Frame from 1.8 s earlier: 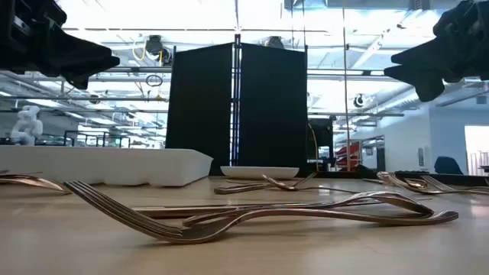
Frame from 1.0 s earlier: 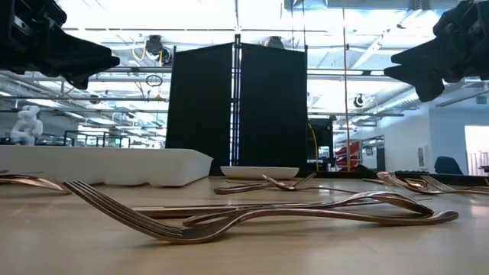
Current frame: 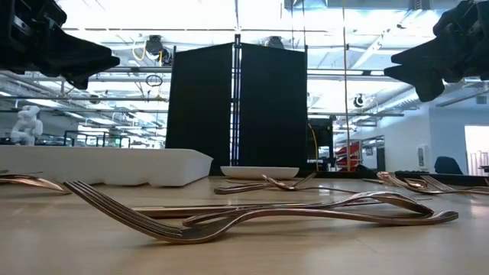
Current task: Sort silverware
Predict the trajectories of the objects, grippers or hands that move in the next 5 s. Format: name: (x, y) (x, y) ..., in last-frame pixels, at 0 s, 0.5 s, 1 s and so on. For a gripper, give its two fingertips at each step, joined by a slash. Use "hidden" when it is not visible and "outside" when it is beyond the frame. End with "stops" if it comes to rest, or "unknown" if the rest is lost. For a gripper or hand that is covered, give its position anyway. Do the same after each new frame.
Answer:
robot's left gripper: (117, 61)/(110, 54) (117, 61)/(110, 54) (117, 61)/(110, 54) (117, 61)/(110, 54) (117, 61)/(110, 54) (117, 60)/(110, 52) (118, 51)/(111, 43) (131, 24)/(123, 15) (119, 37)/(109, 19) (8, 102)/outside outside
robot's right gripper: (392, 60)/(385, 71) (392, 60)/(385, 71) (392, 60)/(385, 71) (392, 60)/(385, 71) (391, 45)/(384, 57) (387, 37)/(380, 53) (360, 51)/(358, 66) (310, 38)/(311, 54) (263, 52)/(264, 66) (284, 50)/(278, 71) (308, 69)/(296, 87)

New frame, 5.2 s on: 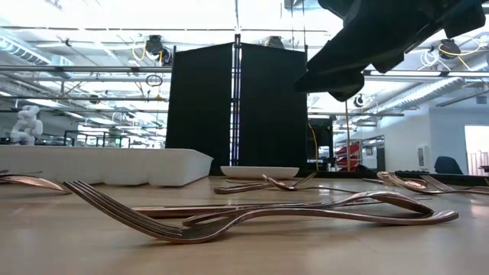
copper table knife: (9, 175) (9, 175) (9, 175) hidden hidden hidden hidden hidden hidden hidden (86, 105)
robot's left gripper: outside outside outside outside outside outside outside outside outside outside (89, 100)/(90, 99)

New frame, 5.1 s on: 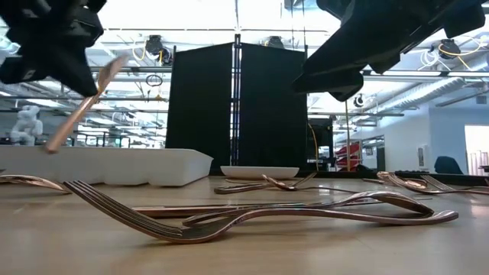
robot's left gripper: (96, 94)/(97, 93) (97, 94)/(97, 94) (75, 109)/(75, 109) (90, 120)/(90, 120) (127, 116)/(127, 116) (123, 137)/(123, 137) (131, 134)/(135, 125) (99, 116)/(95, 100) (180, 76)/(180, 60) (229, 106)/(237, 96) (249, 158)/(260, 157)
robot's right gripper: (303, 70)/(293, 87) (302, 74)/(292, 89) (293, 79)/(288, 91) (287, 83)/(283, 94) (291, 93)/(286, 100) (279, 101)/(278, 107) (273, 90)/(275, 102) (276, 52)/(277, 77) (302, 68)/(298, 90) (292, 89)/(292, 101) (293, 105)/(293, 113)

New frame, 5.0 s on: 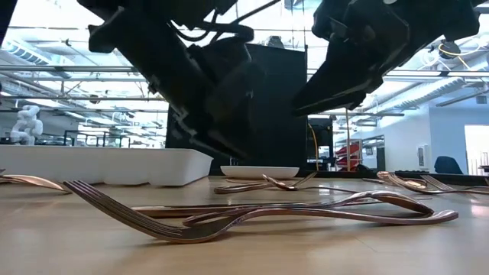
robot's left gripper: (249, 158)/(260, 157) (155, 108)/(162, 105) (110, 134)/(120, 136) (108, 160)/(120, 160) (104, 181)/(116, 182) (114, 179)/(118, 179) (113, 177)/(117, 178) (117, 167)/(121, 167) (116, 168)/(120, 168) (115, 168)/(121, 168) (114, 176)/(128, 177)

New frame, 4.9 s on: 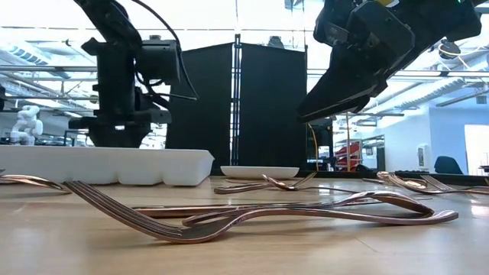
robot's left gripper: (116, 172)/(130, 173) (107, 183)/(116, 185) (103, 183)/(108, 185) (115, 175)/(115, 175) (121, 159)/(121, 159) (115, 179)/(115, 179) (133, 131)/(133, 131) (164, 62)/(164, 62) (219, 46)/(219, 45) (240, 33)/(235, 20) (239, 11)/outside
robot's right gripper: (298, 112)/(298, 119) (299, 115)/(299, 121) (299, 114)/(300, 121) (299, 115)/(300, 121) (302, 117)/(301, 124) (301, 117)/(301, 124) (301, 117)/(301, 123) (288, 129)/(291, 137) (394, 127)/(392, 133) outside (387, 67)/(369, 79)

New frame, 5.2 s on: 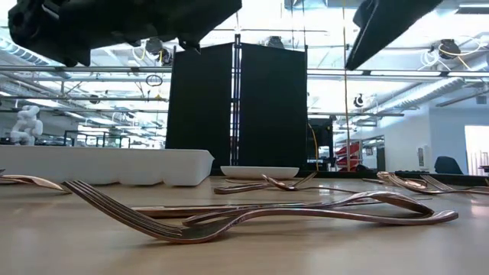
slim copper utensil: (381, 182) (381, 182) (381, 182) (381, 182) (376, 182) (371, 182) (370, 182) stops
robot's left gripper: (238, 0)/outside (244, 2)/outside (252, 20)/(248, 3) (251, 26)/(246, 8) (251, 32)/(246, 16) stops
robot's right gripper: (357, 62)/(351, 67) (401, 100)/(410, 100) (371, 150)/(386, 152) (368, 177)/(382, 177) (371, 182)/(378, 182) (376, 186)/(377, 186) (361, 166)/(361, 166) (361, 174)/(365, 174) (360, 180)/(372, 180) (363, 179)/(365, 179) (364, 172)/(364, 172)

